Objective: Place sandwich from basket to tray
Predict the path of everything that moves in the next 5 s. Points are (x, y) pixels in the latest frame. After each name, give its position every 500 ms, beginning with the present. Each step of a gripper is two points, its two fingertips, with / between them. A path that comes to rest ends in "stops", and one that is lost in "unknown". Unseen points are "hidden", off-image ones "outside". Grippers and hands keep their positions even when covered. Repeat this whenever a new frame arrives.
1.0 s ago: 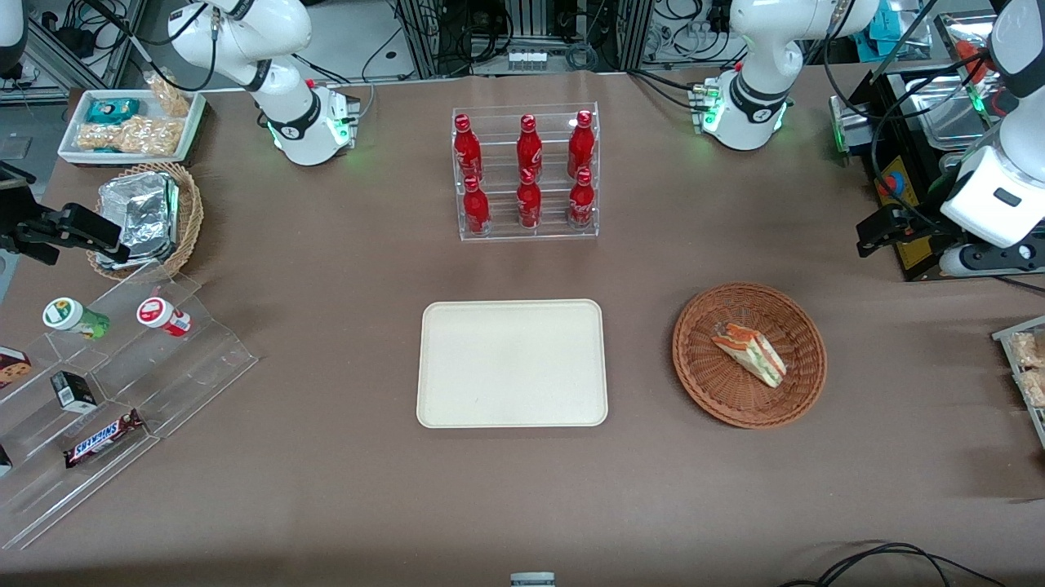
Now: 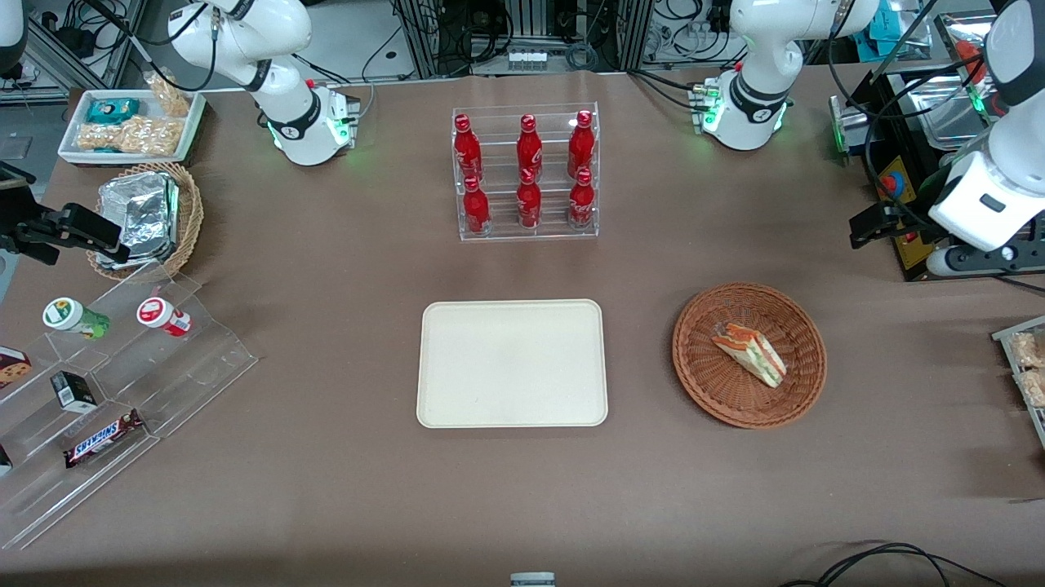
wrapped triangular sandwich: (749, 352) (749, 352) (749, 352) (749, 352) (749, 352) (742, 346) (662, 362) (570, 371) (511, 361) stops
gripper: (855, 243)/(919, 238) (815, 291)/(870, 286) (772, 336)/(813, 314) (758, 361)/(778, 322) (745, 359)/(755, 332) (753, 341)/(757, 334) (655, 352)/(661, 347) (562, 355)/(569, 353) (501, 341)/(508, 340) (502, 346)/(509, 346) (493, 348)/(516, 346)

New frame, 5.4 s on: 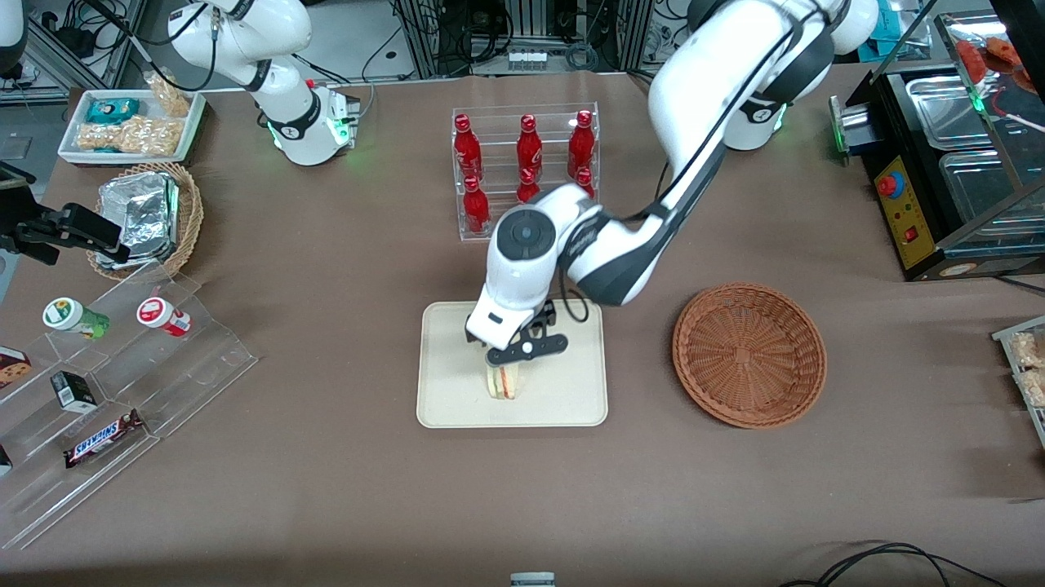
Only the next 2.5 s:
gripper: (485, 344)/(531, 334) (554, 321)/(605, 300) (704, 322)/(758, 301) (789, 269)/(851, 255) (845, 247)/(910, 246) unknown

